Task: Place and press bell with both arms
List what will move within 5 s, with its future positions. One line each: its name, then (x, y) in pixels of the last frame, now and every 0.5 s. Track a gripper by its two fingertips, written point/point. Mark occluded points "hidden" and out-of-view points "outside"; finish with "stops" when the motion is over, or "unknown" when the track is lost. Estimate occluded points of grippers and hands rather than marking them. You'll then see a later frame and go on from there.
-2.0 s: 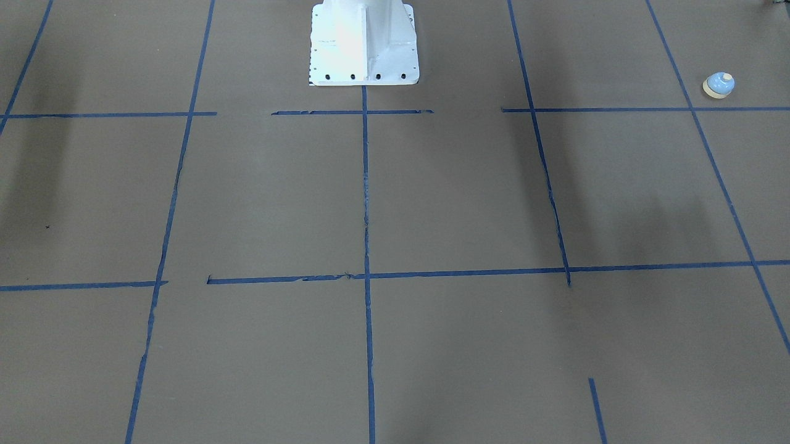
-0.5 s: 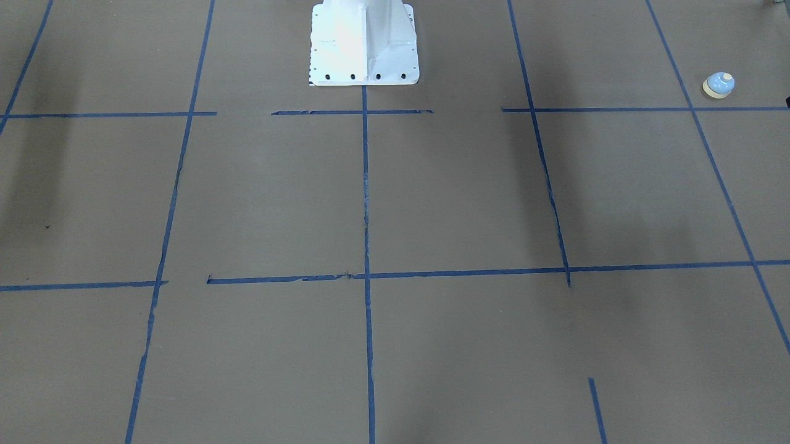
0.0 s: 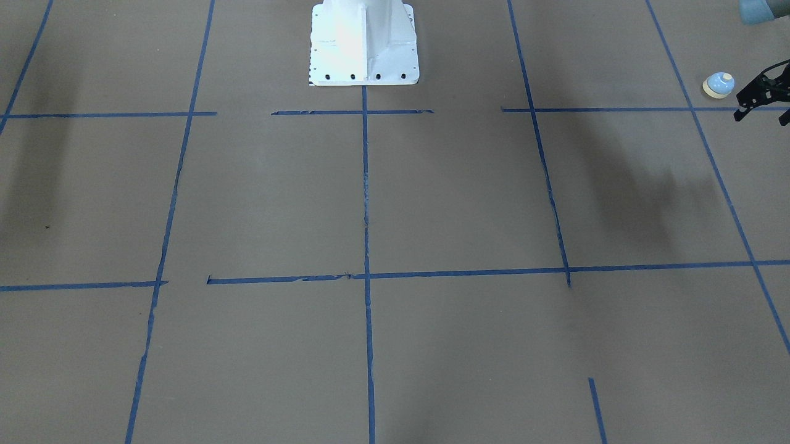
light blue bell: (718, 85) (718, 85) (718, 85) (718, 85) (718, 87) (718, 89) (719, 96) (720, 113) (704, 150) (652, 188) (546, 207)
robot's left gripper: (777, 125)/(736, 121) (747, 115)/(710, 111) (736, 101)/(701, 97) (729, 94)/(695, 88) (729, 92)/(696, 87) (722, 95)/(698, 91) (730, 108)/(705, 103) (723, 130)/(698, 124) (709, 163)/(682, 158) (681, 197)/(651, 193) (570, 211)/(539, 209)

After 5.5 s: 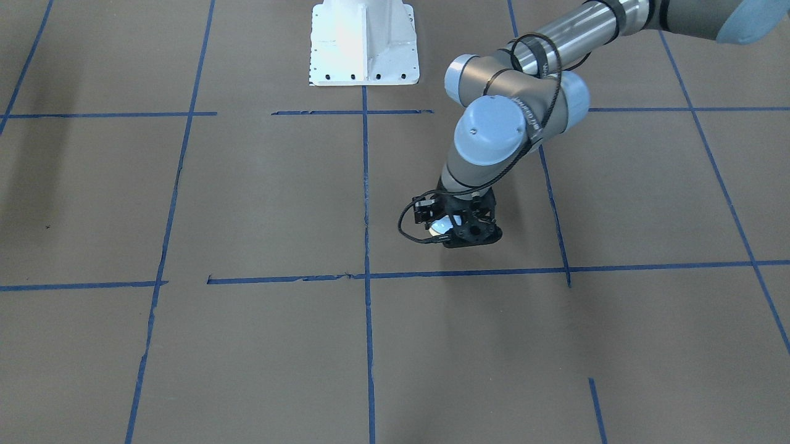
light blue bell: (441, 227) hidden hidden (372, 253) stops
robot's left gripper: (459, 226)/(428, 229) (399, 244)/(368, 249) (386, 243)/(353, 249) (387, 237)/(343, 244) (454, 225)/(407, 227) (606, 202)/(557, 194) (747, 166)/(698, 160) outside/(779, 123) outside/(788, 112) outside/(789, 107) outside/(786, 102)

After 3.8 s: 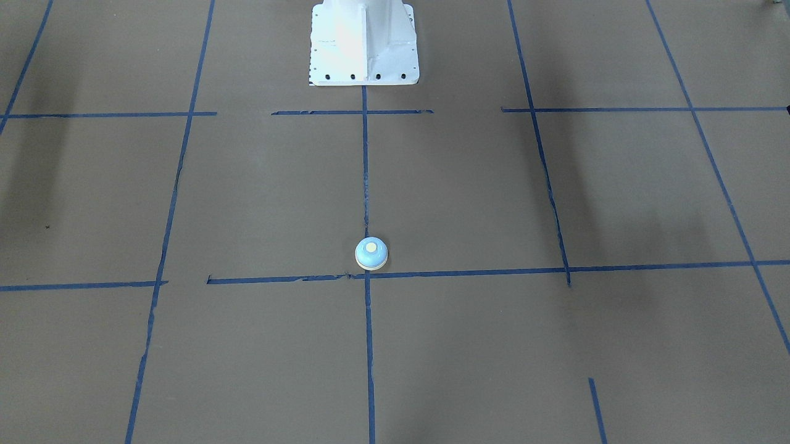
robot's right gripper: outside outside outside (9, 169)/outside (225, 190)/(172, 196) (362, 232)/(314, 234) (398, 251)/(362, 251) (373, 250)/(373, 250) (370, 249)/(370, 249) (372, 248)/(372, 248) (353, 255)/(345, 255)

